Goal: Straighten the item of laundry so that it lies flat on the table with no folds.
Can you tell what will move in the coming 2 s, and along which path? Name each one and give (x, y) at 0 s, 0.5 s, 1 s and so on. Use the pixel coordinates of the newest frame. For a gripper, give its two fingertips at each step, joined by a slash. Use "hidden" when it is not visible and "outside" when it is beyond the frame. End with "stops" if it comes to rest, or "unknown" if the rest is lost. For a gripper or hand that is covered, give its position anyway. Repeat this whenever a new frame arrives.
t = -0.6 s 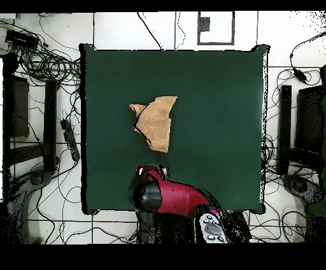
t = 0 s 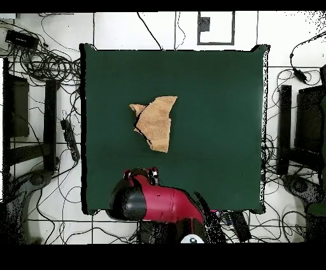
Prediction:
gripper: (141, 168)/(152, 168) (142, 157)/(154, 156) (143, 137)/(154, 137) (143, 124)/(154, 124) (150, 116)/(161, 116)

